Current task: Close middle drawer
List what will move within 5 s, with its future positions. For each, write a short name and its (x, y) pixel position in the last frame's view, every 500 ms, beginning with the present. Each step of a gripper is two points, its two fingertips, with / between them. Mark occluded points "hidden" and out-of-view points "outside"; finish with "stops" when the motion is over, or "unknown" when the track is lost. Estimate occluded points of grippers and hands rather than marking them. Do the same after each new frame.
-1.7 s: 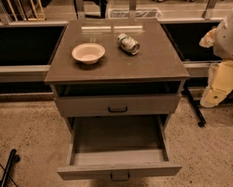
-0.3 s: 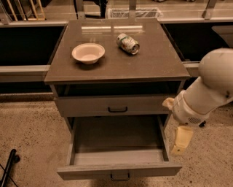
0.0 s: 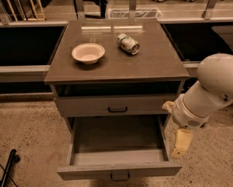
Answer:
robot gripper: (163, 107)/(174, 157) (157, 112)/(168, 160) (154, 115)/(161, 161) (152, 117)/(157, 162) (150, 120)/(155, 164) (146, 140)/(148, 169) (147, 156)/(148, 169) (149, 165)/(149, 171) (149, 171)/(150, 178) (149, 176)/(150, 185) (145, 178)/(147, 186)

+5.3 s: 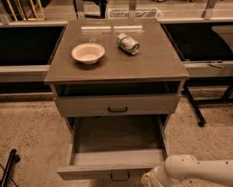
gray drawer with black handle: (119, 149) (119, 142) (119, 141) (119, 141) (119, 141) (119, 139) (118, 133) (118, 131) stops
robot gripper: (142, 178)/(145, 186) (139, 165)/(149, 186) (140, 165)/(149, 186) (141, 163)/(148, 185) (144, 161)/(147, 174) (145, 155)/(146, 167) (143, 142)/(147, 172) (145, 140)/(148, 176) (144, 144)/(146, 174) (142, 150)/(143, 162) (142, 150)/(143, 155)

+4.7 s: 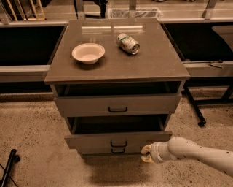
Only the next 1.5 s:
robot gripper: (142, 152)/(142, 158) (142, 149)/(143, 154) (143, 147)/(144, 151) (144, 145)/(144, 148)

